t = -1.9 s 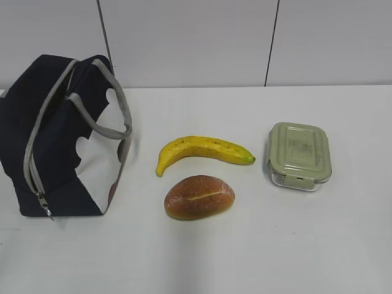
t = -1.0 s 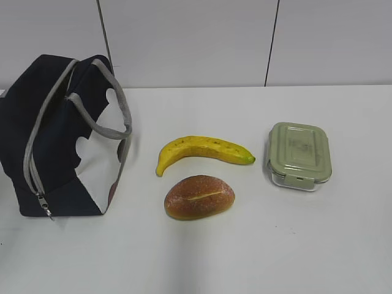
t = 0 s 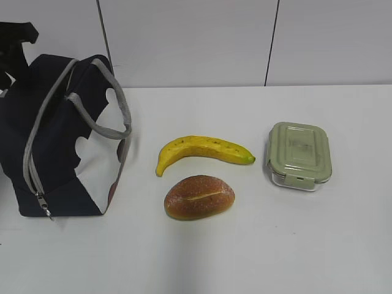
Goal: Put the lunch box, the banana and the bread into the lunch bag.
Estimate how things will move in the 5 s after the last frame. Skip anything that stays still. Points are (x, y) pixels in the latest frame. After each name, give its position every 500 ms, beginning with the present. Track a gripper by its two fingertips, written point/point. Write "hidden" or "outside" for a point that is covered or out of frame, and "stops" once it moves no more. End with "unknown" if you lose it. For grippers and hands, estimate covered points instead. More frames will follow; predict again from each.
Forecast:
robot's left gripper: (13, 86)/(31, 83) (33, 87)/(33, 87) (46, 84)/(46, 84) (51, 83)/(51, 83) stops
robot's right gripper: outside outside outside outside outside outside outside outside (330, 125)/(372, 129) (350, 129)/(379, 143) (334, 139)/(354, 154)

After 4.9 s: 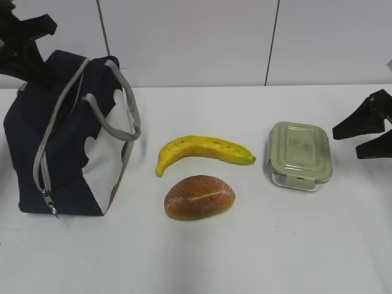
navy and white lunch bag: (70, 134) (70, 134) (70, 134) (70, 134) (73, 133) (81, 130) (83, 129) (84, 129) stops
green-lidded lunch box: (300, 156) (300, 156) (300, 156) (299, 154) (302, 136) (261, 77) (186, 66) (124, 73) (130, 96) (110, 113) (89, 138)
robot's left gripper: (51, 83)/(51, 83) (51, 83)/(51, 83) (51, 83)/(51, 83) (50, 83)/(50, 83) (54, 81)/(54, 81) (67, 74)/(67, 74) (71, 71)/(71, 71) stops
robot's right gripper: (338, 140)/(360, 155) (325, 151)/(343, 166) (316, 155)/(329, 170) (315, 153)/(324, 164) (318, 137)/(327, 149) (284, 71)/(294, 86) (187, 17)/(200, 37) (145, 65)/(161, 80) (144, 78)/(164, 86) (114, 99)/(135, 106) (93, 126)/(116, 133)

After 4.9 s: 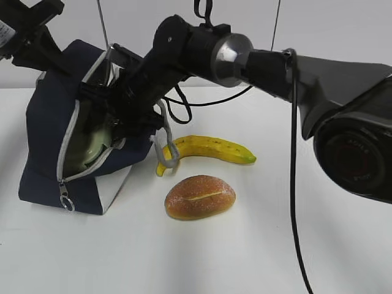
green-lidded lunch box: (89, 136) (86, 145) (85, 148) (85, 148) (85, 148) (84, 149) (83, 149) (83, 149) (83, 149) (83, 149) (86, 149)
yellow banana: (205, 152) (205, 152) (205, 152) (205, 152) (205, 152) (205, 152) (205, 152) (204, 153) (209, 149) (217, 104) (197, 22)
robot's right gripper: (94, 125)/(116, 131) (98, 112)/(129, 116) (128, 71)/(159, 69) (174, 61)/(204, 52) (229, 110)/(252, 95) (217, 129)/(225, 108) (210, 145)/(215, 123) (209, 157)/(213, 136) (210, 156)/(212, 146) (242, 111)/(246, 101) (194, 22)/(205, 22)

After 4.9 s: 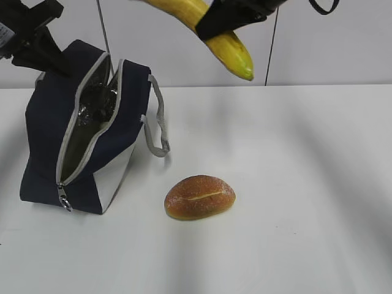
yellow banana: (202, 26) (169, 2) (118, 56) (126, 84) (126, 104) (106, 111) stops
robot's left gripper: (70, 73)/(70, 73) (75, 66)/(75, 66) (75, 65)/(75, 65) (75, 65)/(75, 65) (75, 65)/(75, 65) (74, 66)/(74, 66) stops
robot's right gripper: (208, 36)/(218, 32) outside (128, 64)/(138, 74) (143, 105)/(154, 111) (128, 105)/(142, 112) (96, 83)/(124, 99) (113, 70)/(141, 86) (170, 98)/(195, 96) (191, 82)/(219, 78) (225, 145)/(254, 139) (231, 167)/(261, 159)

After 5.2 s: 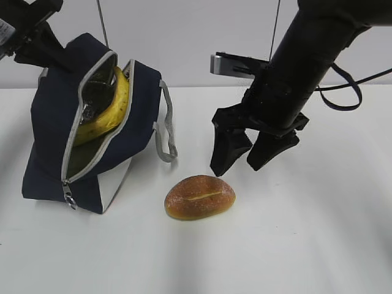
brown bread roll: (200, 197) (200, 197) (200, 197) (198, 197) (198, 198) (200, 196) (196, 133) (156, 125) (115, 117) (98, 126) (85, 138)
robot's right gripper: (221, 170)/(251, 164) (204, 184)/(222, 157) (212, 183)/(212, 150) (205, 206)/(204, 174) (201, 208)/(200, 178) (206, 202)/(204, 178) (204, 135)/(207, 109) (118, 57)/(144, 48) (106, 104)/(132, 104) (95, 106)/(130, 102) (146, 87)/(171, 82)

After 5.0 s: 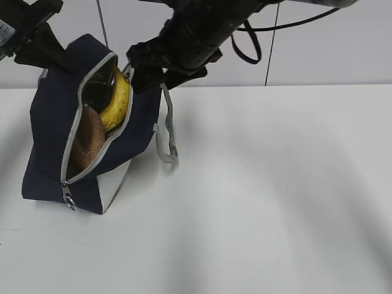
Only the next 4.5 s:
navy and white lunch bag: (91, 125) (91, 125) (90, 125) (104, 113) (151, 102) (182, 103) (189, 114) (192, 118) stops
green-lidded lunch box: (88, 151) (88, 151) (88, 151) hidden hidden hidden hidden (200, 138) stops
yellow banana: (107, 110) (107, 110) (106, 110) (115, 94) (160, 86) (188, 84) (193, 90) (196, 95) stops
brown bread roll: (85, 138) (85, 138) (85, 138) (102, 130) (148, 127) (179, 130) (186, 138) (187, 141) stops
robot's left gripper: (73, 70)/(73, 70) (73, 70)/(73, 70) (73, 70)/(73, 70) (85, 58)/(85, 58) (140, 37)/(140, 37) (154, 56)/(154, 56) (158, 68)/(158, 68) (153, 77)/(165, 63) (122, 59)/(138, 42) (90, 32)/(107, 17)
robot's right gripper: (146, 87)/(171, 82) (163, 83)/(188, 86) (146, 106)/(156, 110) (152, 80)/(153, 80) (209, 56)/(209, 56) (217, 61)/(217, 61) (229, 82)/(229, 82) (225, 77)/(246, 73) (204, 17)/(232, 8) (230, 60)/(256, 44)

